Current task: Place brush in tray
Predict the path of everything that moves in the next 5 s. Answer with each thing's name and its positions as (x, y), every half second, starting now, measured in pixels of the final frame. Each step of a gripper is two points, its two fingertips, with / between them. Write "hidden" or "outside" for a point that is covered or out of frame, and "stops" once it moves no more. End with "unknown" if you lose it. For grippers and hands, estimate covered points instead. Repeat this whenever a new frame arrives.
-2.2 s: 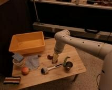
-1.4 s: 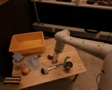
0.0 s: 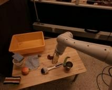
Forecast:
robot's right gripper: (54, 62)/(57, 52) (53, 66)/(52, 52) (52, 66)/(50, 53) (50, 73)/(46, 61) (48, 76)/(45, 64) (49, 76)/(47, 65) (50, 74)/(48, 65) (49, 74)/(48, 65) (49, 71)/(48, 66) (49, 71)/(48, 66) (49, 68)/(49, 67)

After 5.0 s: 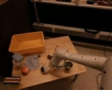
white dish brush with black bristles: (51, 69) (52, 64) (53, 58) (51, 45) (43, 35) (36, 34) (31, 38) (31, 42) (31, 44) stops
robot's right gripper: (49, 68)/(49, 67) (50, 65)/(49, 64) (51, 57)/(51, 56) (50, 43)/(50, 42) (41, 34)/(41, 34) (33, 31)/(33, 30) (29, 37)/(29, 36) (29, 44)/(29, 43) (29, 44)/(29, 43) (29, 44)/(29, 43) (30, 45)/(28, 42)

